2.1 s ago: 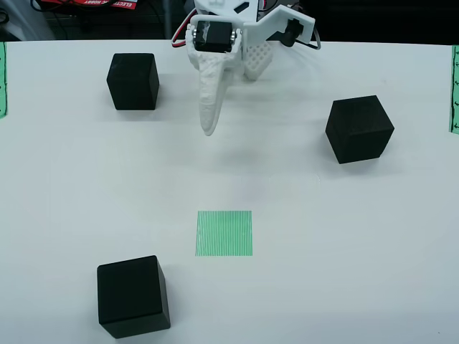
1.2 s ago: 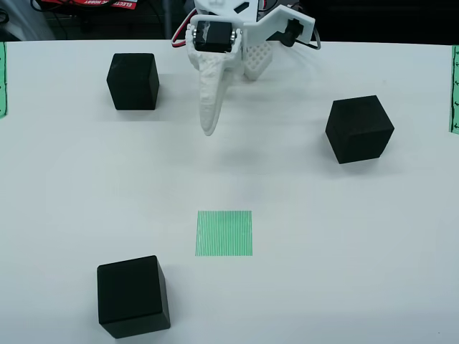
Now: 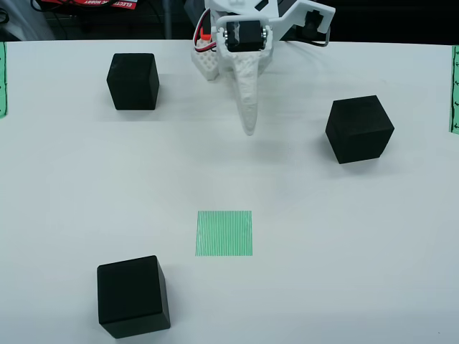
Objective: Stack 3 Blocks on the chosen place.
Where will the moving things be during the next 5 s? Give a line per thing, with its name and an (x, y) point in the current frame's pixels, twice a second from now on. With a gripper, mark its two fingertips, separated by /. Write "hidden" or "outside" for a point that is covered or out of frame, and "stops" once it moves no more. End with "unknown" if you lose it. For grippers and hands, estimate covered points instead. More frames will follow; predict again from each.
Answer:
black cube: (359, 130) (359, 130) (359, 130) (359, 130) (359, 130) (359, 130) (353, 135) (344, 145) (334, 154) (293, 171) (232, 192)
white robot gripper: (250, 134)/(250, 130) (284, 130)/(288, 126) (312, 98)/(331, 95) (325, 91)/(364, 85) (328, 102)/(389, 89) (327, 112)/(402, 94) (317, 121)/(388, 111) (309, 131)/(377, 133) (300, 141)/(366, 156) (268, 156)/(313, 183) (220, 174)/(232, 213)

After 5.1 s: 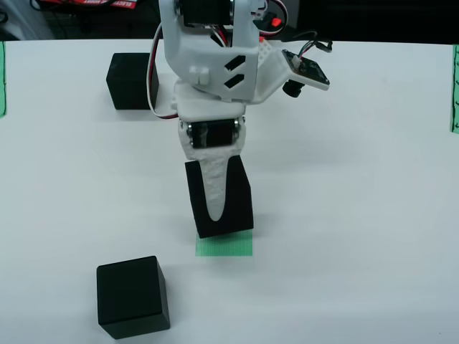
black cube: (219, 196) (210, 213) (214, 218) (220, 218) stops
white robot gripper: (211, 178)/(216, 219) (205, 195)/(202, 238) (209, 200)/(206, 242) (214, 200)/(212, 243) (216, 196)/(215, 241) (213, 187)/(216, 238) (187, 134)/(222, 170) (134, 73)/(185, 94) (111, 43)/(135, 72) (125, 51)/(131, 81) (131, 63)/(128, 94)

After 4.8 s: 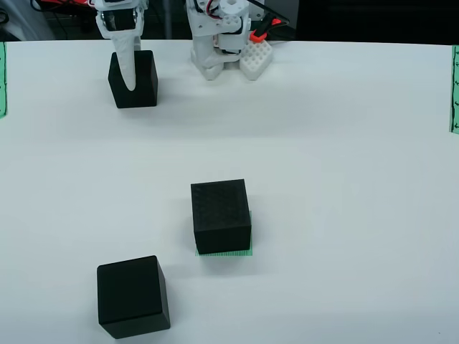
black cube: (134, 79) (127, 85) (93, 90) (176, 122) (203, 154) (212, 172) (213, 180) stops
white robot gripper: (133, 60)/(131, 90) (128, 68)/(122, 100) (98, 79)/(90, 103) (169, 106)/(183, 135) (192, 136)/(212, 171) (202, 153)/(223, 192) (203, 162)/(223, 202) (205, 164)/(226, 205) (207, 163)/(232, 207) (194, 154)/(221, 198) (133, 167)/(138, 204)

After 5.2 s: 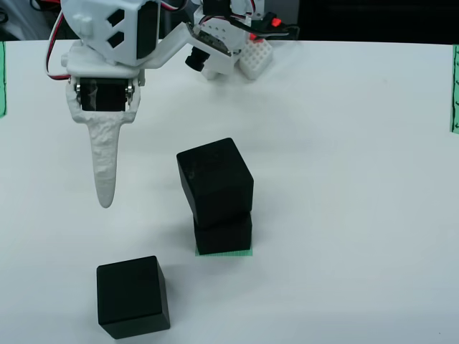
black cube: (216, 182) (216, 182) (216, 182) (224, 179) (232, 174) (226, 175) stops
black cube: (133, 297) (133, 297) (133, 297) (134, 299) (130, 300) (120, 294) (108, 281) (109, 224) (135, 176) (166, 150) (198, 125)
white robot gripper: (109, 172)/(105, 206) (117, 226)/(114, 273) (128, 260)/(128, 318) (138, 275)/(140, 333) (141, 278)/(144, 331) (130, 273)/(131, 322) (120, 259)/(118, 302) (123, 196)/(125, 231) (147, 146)/(156, 173) (174, 125)/(189, 145) (201, 104)/(223, 118)

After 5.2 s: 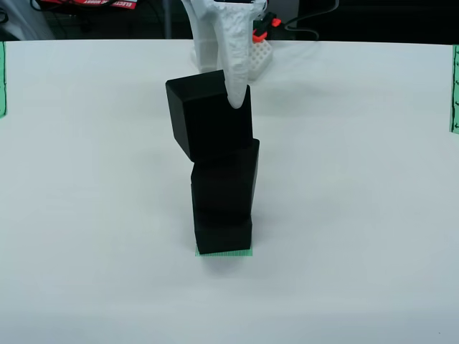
black cube: (210, 115) (210, 116) (209, 117) (208, 123) (217, 131) (228, 136) stops
white robot gripper: (212, 95)/(236, 107) (211, 96)/(236, 108) (211, 97)/(236, 109) (210, 102)/(236, 116) (211, 102)/(239, 121) (212, 101)/(242, 121) (193, 74)/(205, 82) (191, 82)/(188, 77) (206, 116)/(203, 112) (211, 129)/(209, 125) (211, 129)/(209, 126)

